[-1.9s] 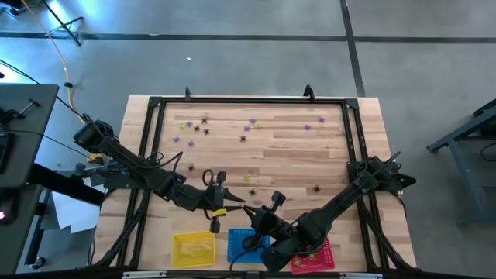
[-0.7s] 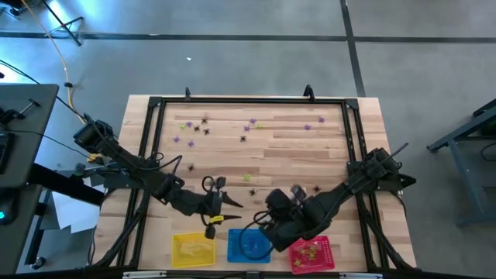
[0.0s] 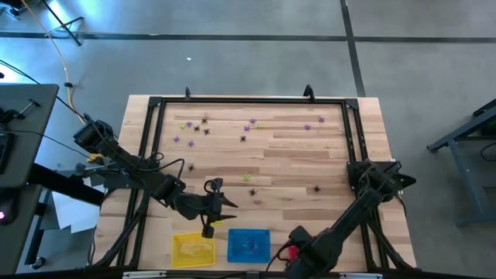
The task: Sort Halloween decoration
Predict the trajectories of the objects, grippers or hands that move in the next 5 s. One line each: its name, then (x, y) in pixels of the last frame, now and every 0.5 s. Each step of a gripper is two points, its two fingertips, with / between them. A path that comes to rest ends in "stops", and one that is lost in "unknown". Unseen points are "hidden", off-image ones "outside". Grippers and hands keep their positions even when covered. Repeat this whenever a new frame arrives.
robot's left gripper: (238, 209)/(236, 217) (232, 208)/(230, 216) (198, 180)/(199, 187) (203, 187)/(204, 193) (207, 192)/(208, 198) (207, 194)/(208, 200) (205, 194)/(205, 197) (210, 193)/(210, 193) (226, 185)/(226, 185) (251, 177)/(251, 177) (253, 173)/(253, 173)
robot's right gripper: (311, 254)/(311, 253) (306, 254)/(311, 250) (292, 215)/(295, 209) (297, 202)/(299, 196) (297, 194)/(301, 189) (297, 194)/(300, 189) (298, 195)/(301, 190) (298, 195)/(300, 190) (274, 190)/(276, 185) (261, 182)/(264, 176) (259, 181)/(262, 174)

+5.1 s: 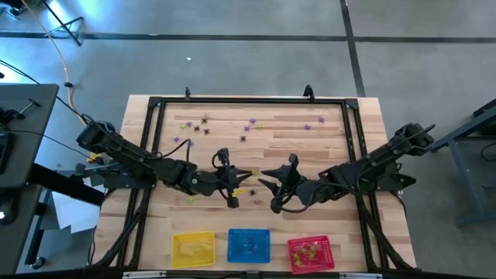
green toy spider: (254, 174) (254, 174) (254, 174) hidden hidden hidden hidden (301, 253) stops
robot's left gripper: (253, 173)/(253, 173) (254, 172)/(254, 172) (254, 174)/(254, 174) (253, 171)/(254, 177) (242, 168)/(244, 175) (241, 168)/(243, 175) (232, 170)/(233, 176) (191, 174)/(194, 179) (189, 192)/(191, 197) (189, 198)/(192, 203) (189, 200)/(190, 200)
robot's right gripper: (258, 179)/(261, 173) (251, 177)/(253, 170) (251, 174)/(251, 174) (254, 173)/(254, 173) (297, 224)/(297, 224) (307, 249)/(308, 248) (304, 254)/(308, 251) (288, 234)/(291, 229) (286, 226)/(288, 221) stops

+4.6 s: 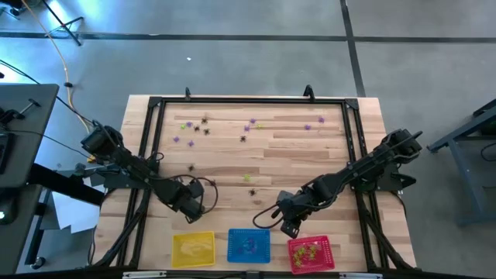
green toy spider: hidden hidden hidden (241, 191) (242, 193) (243, 195) (245, 195) (248, 192) (251, 189) hidden hidden
robot's left gripper: (189, 197)/(192, 202) (190, 200)/(190, 200) (214, 189)/(214, 189) (240, 191)/(240, 191) (243, 193)/(243, 193) (244, 195)/(244, 195) (245, 196)/(245, 196) (246, 195)/(246, 197) (245, 190)/(246, 199) (240, 190)/(241, 199) (240, 190)/(241, 198)
robot's right gripper: (286, 226)/(288, 221) (286, 226)/(288, 221) (259, 206)/(261, 201) (244, 204)/(245, 197) (244, 201)/(245, 194) (242, 198)/(243, 191) (242, 197)/(243, 192) (242, 197)/(242, 197) (244, 196)/(244, 196) (282, 215)/(282, 215) (303, 249)/(303, 248)

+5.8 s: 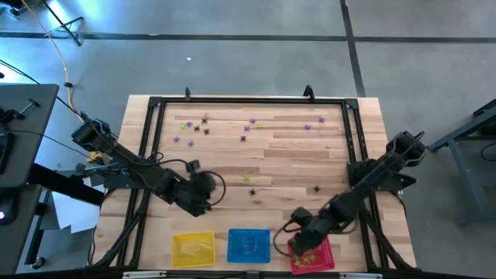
robot's left gripper: (213, 179)/(215, 186) (179, 175)/(183, 181) (170, 177)/(174, 182) (170, 178)/(175, 182) (174, 182)/(174, 183) (188, 182)/(188, 182) (185, 189)/(186, 191) (181, 184)/(185, 190) (181, 186)/(183, 189) (193, 187)/(193, 187) (230, 188)/(230, 188)
robot's right gripper: (296, 246)/(299, 243) (282, 226)/(285, 221) (283, 221)/(286, 216) (282, 218)/(284, 213) (282, 218)/(284, 213) (282, 217)/(284, 212) (281, 217)/(283, 212) (281, 217)/(283, 212) (281, 217)/(283, 212) (277, 211)/(279, 206) (246, 202)/(246, 195)

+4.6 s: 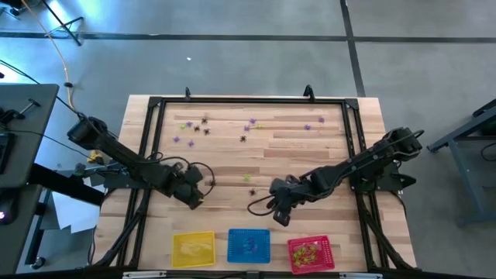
green toy spider: hidden hidden (236, 210) (238, 211) (238, 210) (238, 210) (237, 209) hidden hidden hidden (299, 255)
robot's left gripper: (198, 185)/(198, 185) (234, 193)/(234, 193) (237, 211)/(237, 211) (239, 213)/(239, 213) (240, 211)/(240, 211) (241, 210)/(241, 210) (242, 207)/(242, 209) (233, 208)/(233, 215) (227, 213)/(226, 220) (222, 218)/(221, 225) (208, 202)/(209, 208)
robot's right gripper: (273, 208)/(274, 203) (244, 205)/(244, 198) (245, 216)/(244, 208) (244, 215)/(242, 208) (242, 213)/(240, 206) (237, 213)/(235, 209) (236, 210)/(236, 210) (261, 209)/(261, 209) (299, 254)/(299, 254) (300, 254)/(303, 252) (289, 250)/(293, 248)

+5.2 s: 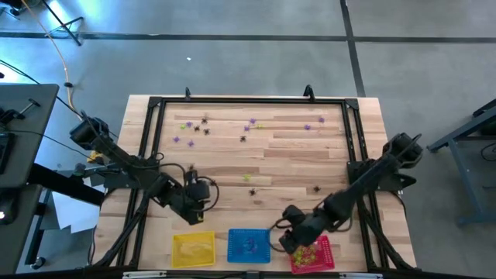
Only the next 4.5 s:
robot's left gripper: (209, 194)/(210, 200) (211, 181)/(213, 187) (211, 178)/(212, 184) (212, 185)/(213, 190) (213, 181)/(213, 186) (208, 180)/(209, 185) (210, 182)/(210, 182) (216, 187)/(216, 188) (200, 238)/(200, 238) (183, 244)/(183, 244)
robot's right gripper: (283, 243)/(285, 241) (272, 224)/(273, 221) (273, 204)/(275, 201) (276, 203)/(278, 199) (276, 203)/(277, 199) (275, 202)/(276, 199) (274, 202)/(275, 199) (273, 203)/(274, 199) (274, 208)/(275, 205) (275, 212)/(277, 208)

